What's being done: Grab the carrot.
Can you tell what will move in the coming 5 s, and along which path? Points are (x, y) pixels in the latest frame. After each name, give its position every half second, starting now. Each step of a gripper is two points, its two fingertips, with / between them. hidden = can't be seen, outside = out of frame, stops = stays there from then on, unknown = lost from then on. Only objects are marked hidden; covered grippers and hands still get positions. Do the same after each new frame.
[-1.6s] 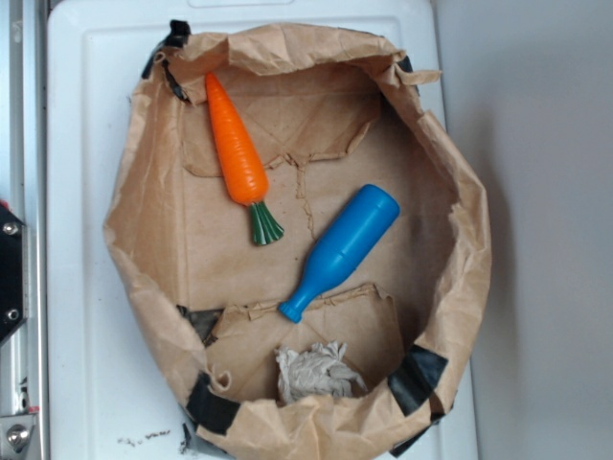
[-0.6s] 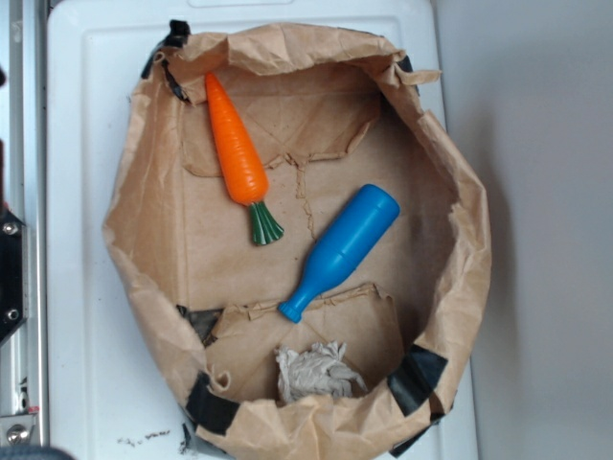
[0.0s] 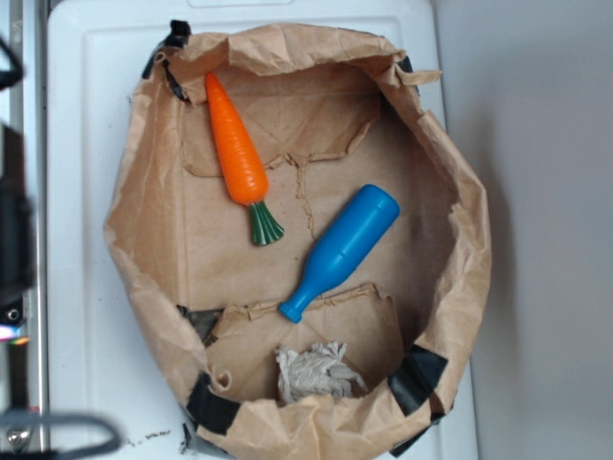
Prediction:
orange toy carrot: (240, 160) (240, 160) (240, 160) hidden hidden (240, 160) (240, 160) (239, 160) (232, 159) (224, 145) (216, 140)
black robot gripper: outside outside (151, 147)/(222, 172) (192, 144)/(263, 170) (233, 140)/(304, 168) (287, 144)/(354, 171) (283, 140)/(343, 169) (220, 145)/(272, 179) (216, 163)/(268, 194) (219, 175)/(269, 202) (230, 149)/(286, 175)

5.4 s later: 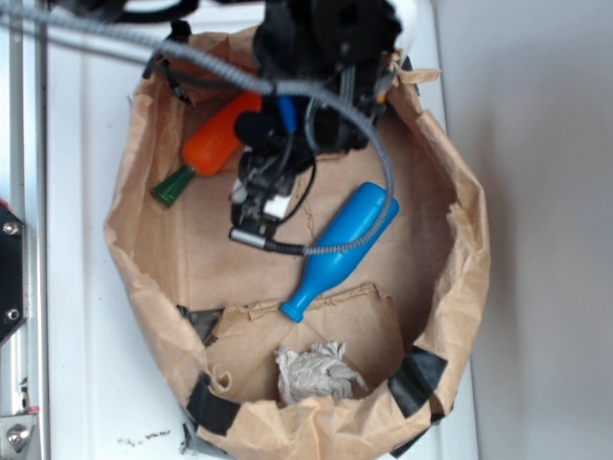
black robot gripper: (283, 95)/(345, 116) (262, 77)/(321, 99) (235, 77)/(292, 103) (238, 79)/(295, 103) (260, 88)/(320, 106) (299, 110)/(366, 114) (295, 123)/(360, 119) (257, 148)/(320, 138) (234, 144)/(296, 128) (215, 133)/(276, 112) (190, 137)/(248, 113)

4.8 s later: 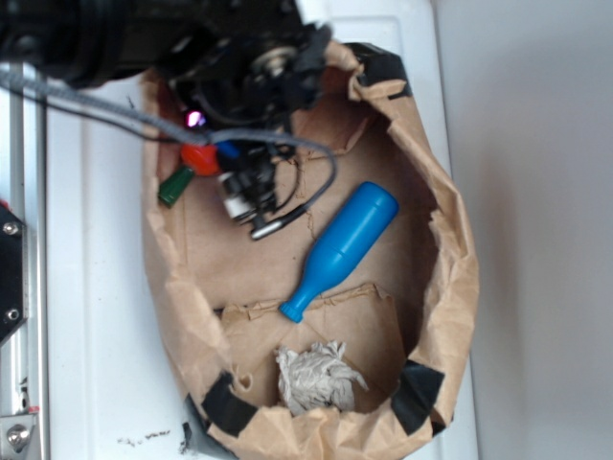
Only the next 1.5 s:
orange toy carrot: (216, 140) (219, 141) (231, 148) (236, 142)
black robot gripper: (204, 126)/(263, 102) (180, 147)/(233, 126) (201, 142)/(239, 132) (219, 132)/(255, 138)

